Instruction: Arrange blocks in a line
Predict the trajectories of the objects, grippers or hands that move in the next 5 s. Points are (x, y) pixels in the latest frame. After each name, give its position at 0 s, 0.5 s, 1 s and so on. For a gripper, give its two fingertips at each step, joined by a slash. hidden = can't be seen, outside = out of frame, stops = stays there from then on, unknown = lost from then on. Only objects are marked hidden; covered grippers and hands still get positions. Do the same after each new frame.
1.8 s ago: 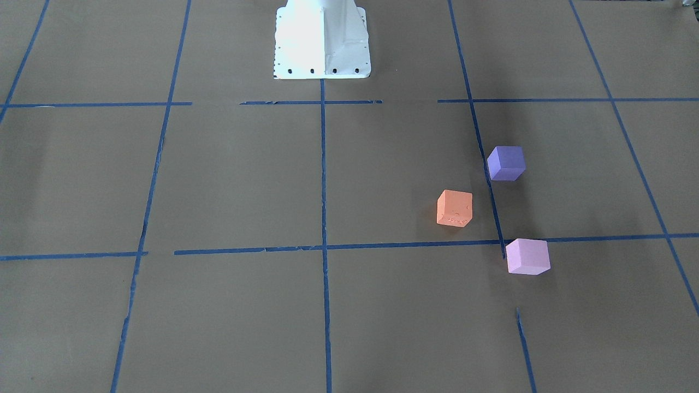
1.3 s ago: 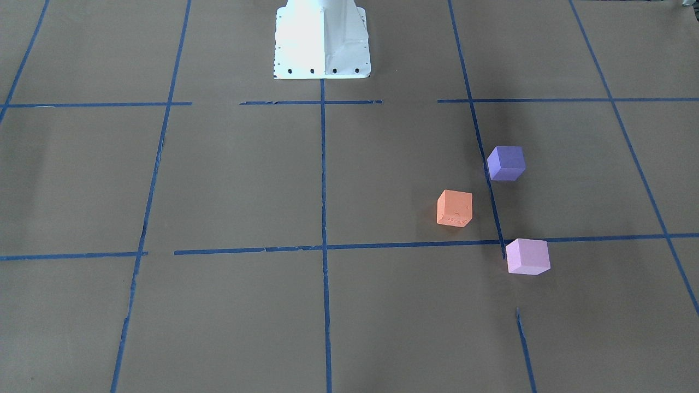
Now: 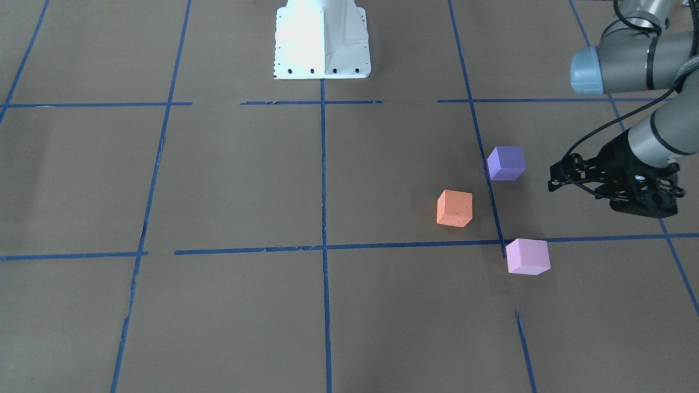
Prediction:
orange block: (454, 209) (454, 209) (454, 209) (454, 209) (454, 209) (454, 209) (454, 209) (456, 210) (458, 213) (490, 203) (518, 195)
robot's left gripper: (595, 197)/(551, 190) (515, 199)/(473, 189) (490, 203)/(450, 194) (479, 204)/(440, 196) (478, 207)/(440, 199) (476, 211)/(439, 203) (470, 213)/(433, 206) (466, 212)/(434, 206) (466, 215)/(442, 211) (503, 204)/(478, 199) (531, 193)/(507, 189)

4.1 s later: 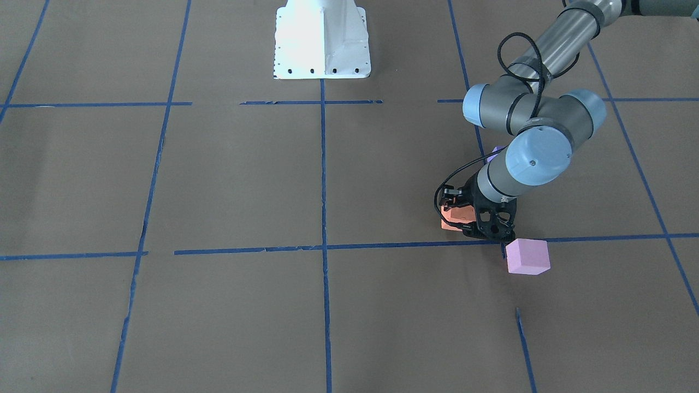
orange block: (459, 213) (494, 201) (519, 196) (522, 203) (523, 206) stops
robot's left gripper: (469, 216)/(445, 211) (508, 201)/(483, 197) (532, 193)/(508, 189) (535, 202)/(511, 199) (532, 208)/(509, 205) (533, 209)/(510, 207) (530, 209)/(508, 206) (529, 209)/(507, 206) (528, 209)/(505, 206) (533, 210)/(501, 205) (538, 210)/(502, 204)

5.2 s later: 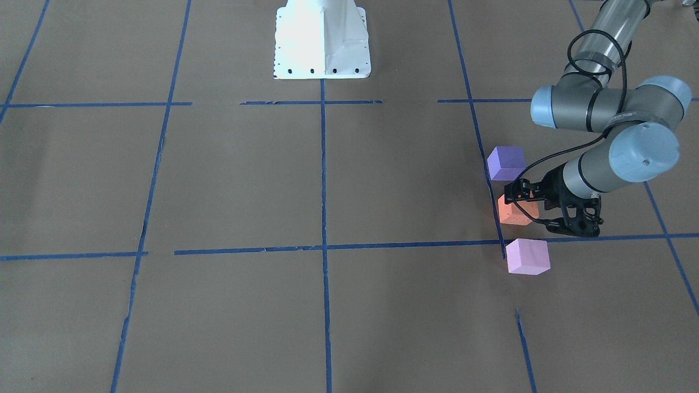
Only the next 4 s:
robot's left gripper: (543, 210)/(506, 204) (580, 204)/(541, 199) (642, 187)/(603, 186) outside/(679, 170) outside outside outside outside outside

